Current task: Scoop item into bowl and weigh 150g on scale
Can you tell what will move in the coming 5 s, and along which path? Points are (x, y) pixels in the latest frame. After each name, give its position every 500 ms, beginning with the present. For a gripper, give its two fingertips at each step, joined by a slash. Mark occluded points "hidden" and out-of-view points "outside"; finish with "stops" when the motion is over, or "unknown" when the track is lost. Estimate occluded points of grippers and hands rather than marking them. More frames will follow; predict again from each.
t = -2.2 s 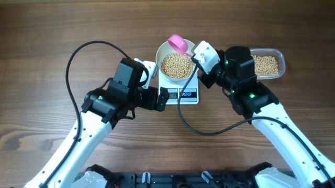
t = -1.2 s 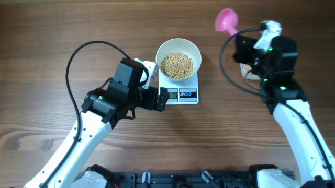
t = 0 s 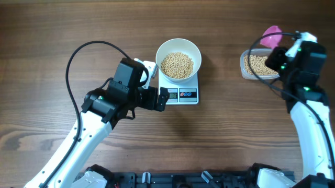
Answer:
pink plastic scoop: (273, 40) (272, 49) (271, 58) (268, 64) (262, 65) (258, 65) (259, 65) (263, 65) (266, 65) (267, 64) (273, 62)
robot's right gripper: (277, 49)/(277, 49) (279, 65)/(279, 65) (276, 66)/(276, 66) (272, 72)/(272, 72) (263, 74)/(263, 74) (262, 70)/(262, 70) (263, 72)/(263, 72) (270, 72)/(270, 72) (274, 71)/(274, 71) (275, 71)/(275, 71) (284, 72)/(284, 72)

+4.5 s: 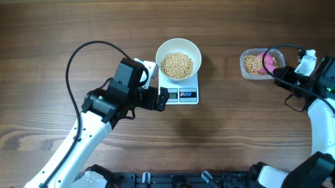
pink plastic scoop: (267, 64) (273, 62) (265, 57) (247, 41) (202, 33) (186, 41) (186, 45) (186, 48) stops
robot's right gripper: (275, 71)/(275, 71) (284, 72)/(284, 72) (279, 68)/(279, 68) (264, 47)/(264, 47) (219, 43)/(219, 43) (204, 50)/(204, 50) (201, 54)/(201, 54) (199, 55)/(199, 55) stops

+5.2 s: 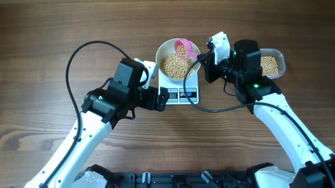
pink plastic scoop: (186, 50) (185, 52) (184, 51) (182, 53) (177, 56) (212, 38) (247, 37) (270, 55) (268, 62) (265, 64) (265, 64)
robot's right gripper: (199, 56)/(199, 56) (198, 58)/(198, 58) (198, 58)/(198, 58) (198, 58)/(198, 58) (190, 62)/(190, 62) (193, 49)/(193, 49) (271, 50)/(272, 50) (275, 66)/(275, 66) (274, 68)/(274, 68) (261, 75)/(262, 75) (264, 74)/(264, 74)

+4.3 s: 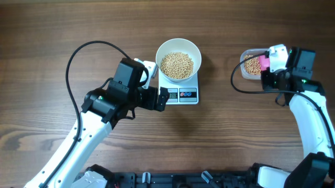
pink plastic scoop: (265, 64) (265, 64) (264, 64) (265, 63) (267, 58) (236, 54) (205, 49) (192, 46) (188, 48) stops
robot's right gripper: (267, 73)/(267, 73) (260, 74)/(261, 74) (269, 72)/(269, 72) (276, 72)/(276, 72) (282, 69)/(282, 69) (257, 64)/(257, 64) (220, 55)/(220, 55) (206, 52)/(206, 52) (206, 54)/(206, 53) (203, 55)/(203, 55) (203, 55)/(203, 55)

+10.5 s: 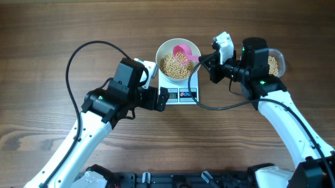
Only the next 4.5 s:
pink plastic scoop: (185, 55) (185, 54) (185, 54) (184, 55) (183, 55) (184, 52) (186, 49) (200, 41) (224, 29) (239, 33)
robot's right gripper: (201, 58)/(201, 58) (201, 58)/(201, 58) (201, 57)/(201, 57) (200, 58)/(201, 58) (199, 59)/(199, 58) (202, 58)/(202, 58) (202, 54)/(202, 54) (202, 47)/(203, 47) (241, 36)/(242, 36) (250, 43)/(250, 43)

